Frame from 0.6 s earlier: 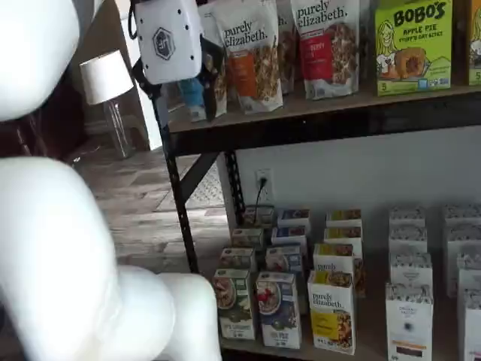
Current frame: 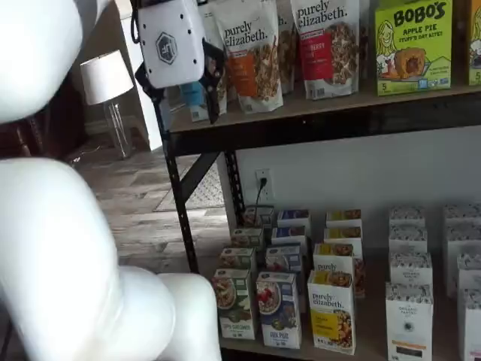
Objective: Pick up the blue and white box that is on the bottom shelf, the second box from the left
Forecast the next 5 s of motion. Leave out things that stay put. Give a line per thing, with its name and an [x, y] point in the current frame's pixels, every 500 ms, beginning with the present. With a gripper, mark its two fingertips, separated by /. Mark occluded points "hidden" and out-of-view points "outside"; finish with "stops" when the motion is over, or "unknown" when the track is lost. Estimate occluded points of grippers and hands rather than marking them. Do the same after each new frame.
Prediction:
gripper: [168, 122]/[211, 116] [178, 140]/[219, 135] [191, 167]/[230, 163] [198, 200]/[235, 200] [202, 229]/[237, 229] [208, 245]/[241, 246] [212, 259]/[244, 259] [216, 265]/[247, 265] [222, 262]/[251, 261] [230, 262]/[259, 261] [235, 263]/[263, 262]

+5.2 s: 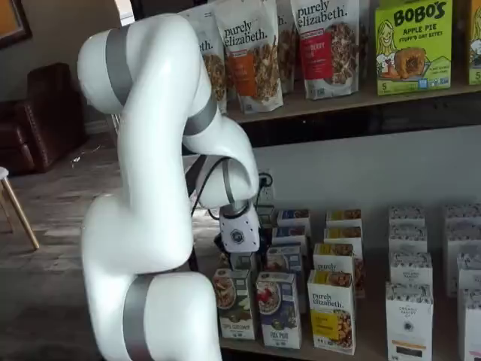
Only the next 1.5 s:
gripper: [236, 264]/[264, 263] [237, 270]/[265, 270] [237, 276]/[265, 276] [237, 276]/[264, 275]

